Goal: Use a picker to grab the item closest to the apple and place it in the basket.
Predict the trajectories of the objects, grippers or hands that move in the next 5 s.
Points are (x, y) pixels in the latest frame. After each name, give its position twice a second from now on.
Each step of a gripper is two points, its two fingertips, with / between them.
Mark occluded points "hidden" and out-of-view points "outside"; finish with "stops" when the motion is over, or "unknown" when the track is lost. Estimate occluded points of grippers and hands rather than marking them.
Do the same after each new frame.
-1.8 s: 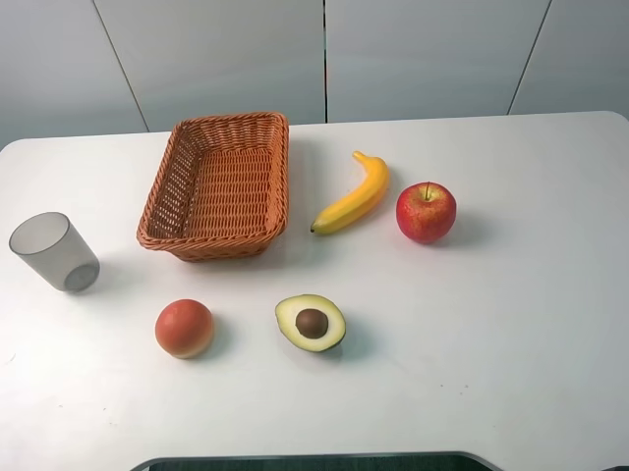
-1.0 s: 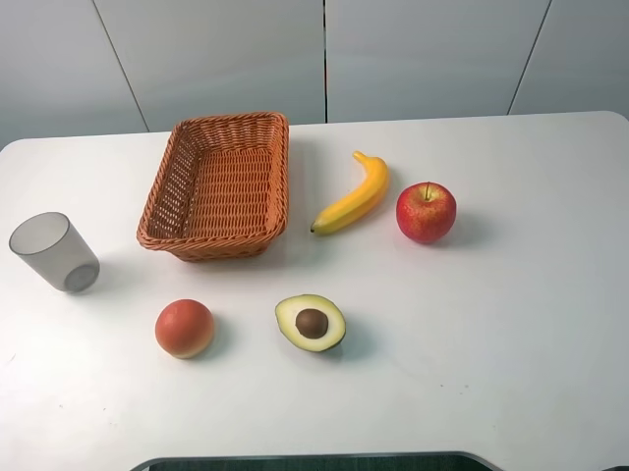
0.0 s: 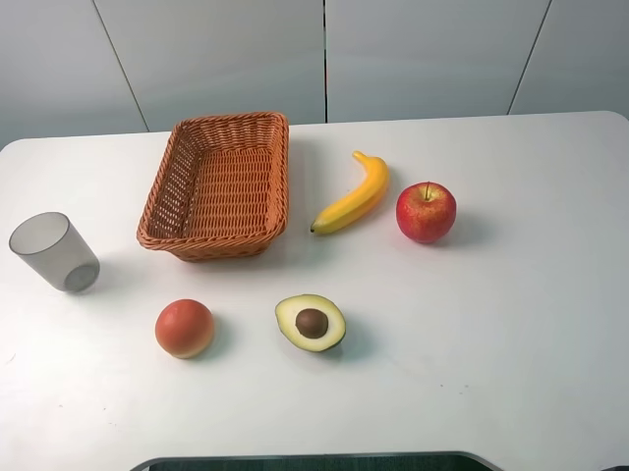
yellow banana: (358, 196) (358, 196) (358, 196) (358, 196) (358, 196) (358, 196) (358, 196) (358, 198) (359, 199) (363, 178) (348, 137)
black robot gripper: outside outside (461, 127)/(555, 129) (365, 136)/(444, 144) (327, 149)/(396, 158) (333, 165)/(398, 173) (337, 182)/(400, 189) (348, 191)/(389, 195) (356, 191)/(380, 194) (358, 170)/(384, 172) (343, 131)/(370, 131)

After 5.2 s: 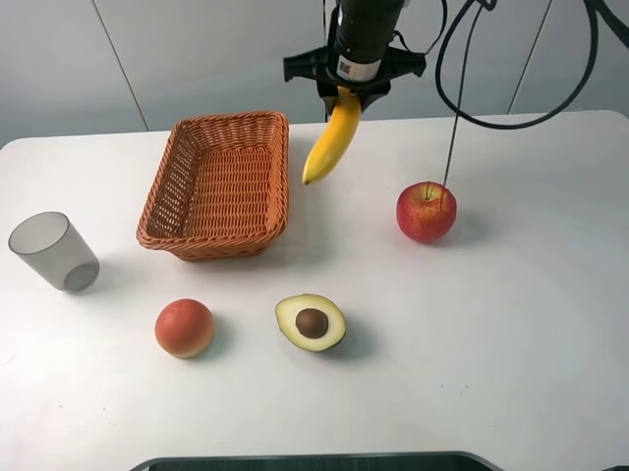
yellow banana: (336, 120) (246, 92) (243, 125) (241, 141) (246, 167) stops
black robot gripper: (330, 114)/(359, 114) (240, 83)/(270, 83) (235, 115)/(265, 115) (232, 130)/(261, 130) (232, 131)/(289, 123) (261, 125)/(318, 118) (390, 141)/(454, 139) (551, 173)/(622, 177) outside outside outside

